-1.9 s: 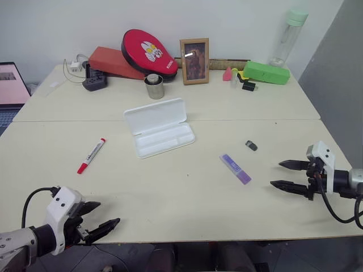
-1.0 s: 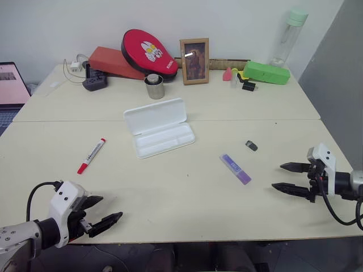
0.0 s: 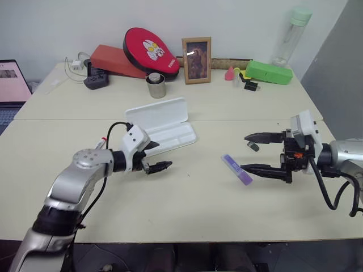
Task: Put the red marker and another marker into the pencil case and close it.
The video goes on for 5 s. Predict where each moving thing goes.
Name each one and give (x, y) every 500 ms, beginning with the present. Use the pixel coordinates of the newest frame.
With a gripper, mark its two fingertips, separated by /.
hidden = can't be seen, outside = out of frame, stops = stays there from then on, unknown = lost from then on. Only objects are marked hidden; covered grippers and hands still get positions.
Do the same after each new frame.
white plastic pencil case: (160, 128) (160, 129) (160, 130) (162, 133) (166, 146) (171, 159) (173, 164) stops
left gripper: (159, 144)/(172, 163) (161, 147)/(171, 160) (163, 150)/(169, 158) (165, 154)/(168, 158) (168, 168)/(170, 172) (170, 182)/(172, 186) (165, 170)/(170, 180) (147, 126)/(162, 142) (115, 137)/(133, 148) (78, 162)/(100, 164) (88, 160)/(98, 162)
right gripper: (244, 138)/(240, 166) (246, 134)/(240, 162) (247, 130)/(240, 158) (251, 124)/(242, 150) (250, 130)/(243, 158) (250, 137)/(244, 167) (248, 134)/(243, 164) (244, 120)/(238, 151) (236, 118)/(232, 149) (229, 118)/(225, 151) (230, 118)/(226, 151)

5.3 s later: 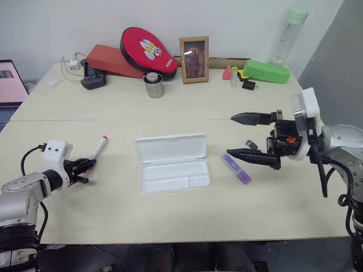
red and white marker: (94, 155) (144, 160) (168, 169) (171, 171) (174, 174) stops
purple marker: (235, 169) (234, 168) (234, 168) (234, 168) (234, 168) (234, 168) (234, 168) (234, 168) (217, 170) (188, 174) (171, 177)
left gripper: (92, 160)/(96, 160) (139, 161)/(142, 166) (163, 166)/(165, 176) (167, 164)/(169, 178) (172, 163)/(172, 180) (182, 156)/(185, 178) (194, 146)/(199, 170) (205, 136)/(214, 163) (185, 141)/(194, 169) (148, 154)/(157, 181) (128, 158)/(138, 186)
right gripper: (230, 118)/(226, 151) (238, 118)/(235, 154) (241, 121)/(238, 157) (243, 125)/(238, 159) (244, 128)/(238, 162) (245, 137)/(238, 166) (245, 152)/(238, 172) (246, 167)/(238, 177) (229, 170)/(224, 179) (202, 170)/(200, 182) (185, 172)/(185, 183)

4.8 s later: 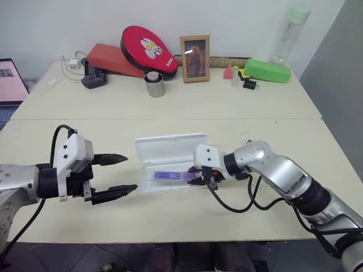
purple marker: (174, 176) (168, 179) (162, 182) stops
small black and grey eraser: (249, 144) (249, 144) (249, 144) (249, 144) hidden (249, 144) (249, 144) (248, 144) (205, 173) (200, 179) (196, 180)
left gripper: (128, 159)/(138, 186) (127, 158)/(138, 185) (126, 158)/(138, 185) (128, 159)/(140, 186) (157, 146)/(168, 173) (191, 133)/(203, 159) (198, 128)/(210, 154) (196, 128)/(209, 153) (162, 154)/(168, 182) stops
right gripper: (188, 171)/(187, 182) (181, 173)/(181, 185) (175, 175)/(175, 187) (171, 169)/(174, 196) (216, 148)/(209, 171) (250, 138)/(237, 154) (252, 140)/(243, 147) (249, 141)/(245, 145) (204, 171)/(204, 176) (199, 172)/(199, 180) (196, 167)/(199, 189)

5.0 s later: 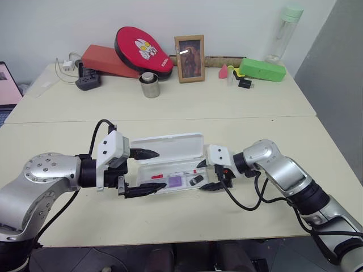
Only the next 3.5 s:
white plastic pencil case: (171, 164) (171, 164) (171, 164) (171, 164) (171, 176) stops
left gripper: (159, 155)/(167, 184) (150, 148)/(161, 176) (112, 133)/(130, 156) (109, 136)/(126, 159) (115, 138)/(130, 162) (129, 143)/(142, 169) (139, 143)/(151, 168) (107, 133)/(128, 145)
right gripper: (196, 167)/(199, 189) (191, 125)/(193, 152) (176, 112)/(174, 118) (178, 128)/(177, 130) (181, 152)/(180, 155) (184, 163)/(183, 166) (187, 171)/(185, 174) (225, 131)/(216, 145)

